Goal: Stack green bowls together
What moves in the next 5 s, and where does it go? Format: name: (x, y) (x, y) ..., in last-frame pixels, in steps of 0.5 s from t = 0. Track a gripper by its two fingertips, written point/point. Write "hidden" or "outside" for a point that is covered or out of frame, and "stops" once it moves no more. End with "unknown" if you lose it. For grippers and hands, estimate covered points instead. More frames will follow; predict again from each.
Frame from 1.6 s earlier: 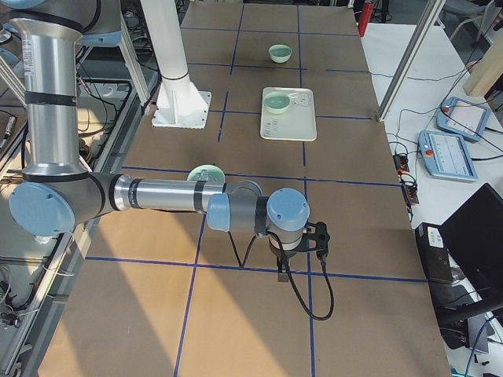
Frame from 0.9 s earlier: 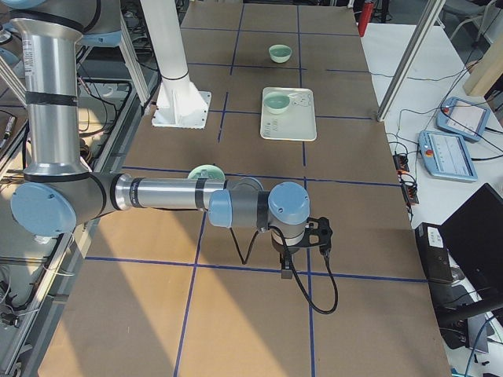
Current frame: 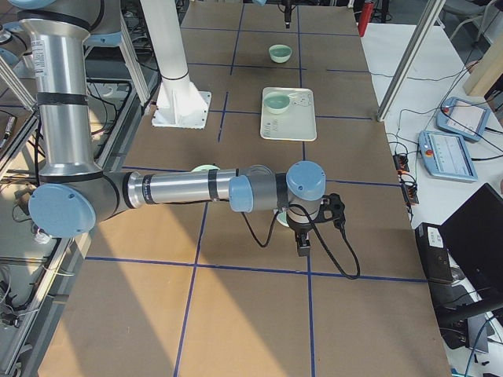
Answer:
green bowl: (280, 53) (280, 53) (280, 53) (279, 53) (279, 52) (284, 46) (287, 46) (287, 58) (286, 70) (285, 80) (282, 87)
green bowl: (290, 212) (290, 212) (290, 212) (290, 212) (290, 212) (290, 212) (290, 211) (291, 209) (291, 208) (294, 203) (300, 196)
robot's left gripper: (288, 19)/(287, 25) (284, 32)/(284, 39) (282, 40)/(281, 46) (280, 45)/(280, 48) (279, 44)/(278, 45) (280, 36)/(280, 37) (287, 36)/(287, 36) (290, 39)/(291, 39) (283, 59)/(284, 59) (276, 80)/(277, 80) (275, 84)/(275, 85)
robot's right gripper: (297, 222)/(301, 250) (298, 219)/(301, 246) (299, 214)/(301, 240) (298, 208)/(300, 233) (296, 207)/(298, 231) (298, 217)/(301, 240) (293, 216)/(296, 237) (290, 219)/(292, 234) (291, 224)/(291, 225) (300, 214)/(300, 215) (305, 208)/(305, 209)

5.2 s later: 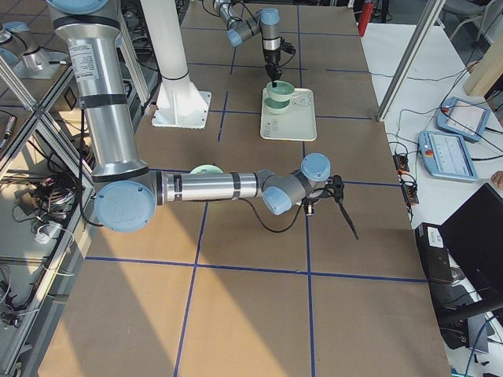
green bowl: (281, 91) (279, 95) (277, 99) stops
green bowl: (303, 193) (305, 187) (307, 180) hidden hidden hidden hidden (279, 94) (278, 97) stops
robot's left gripper: (274, 85)/(274, 85) (272, 86)/(273, 86) (269, 80)/(276, 86) (276, 64)/(281, 71) (291, 39)/(294, 48) (296, 27)/(298, 36) (300, 15)/(300, 25) (305, 5)/(303, 15) outside/(307, 5) outside/(307, 3) outside
robot's right gripper: (306, 206)/(306, 207) (307, 203)/(307, 204) (309, 196)/(309, 197) (313, 164)/(313, 165) (306, 129)/(306, 130) (295, 109)/(295, 109) (283, 103)/(283, 103) (278, 102)/(278, 103) (280, 98)/(280, 102) (282, 93)/(282, 108) (286, 107)/(287, 123)

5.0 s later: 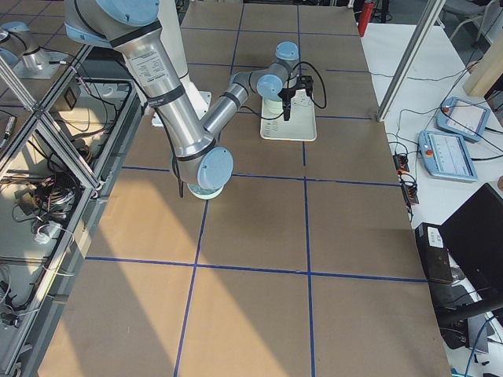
robot's right gripper: (286, 105)/(286, 121) (294, 132)/(298, 149) (299, 166)/(306, 186) (305, 207)/(313, 230) (298, 238)/(305, 265) (287, 246)/(289, 276) (281, 243)/(280, 273) (280, 248)/(279, 279) (280, 255)/(279, 285) stops

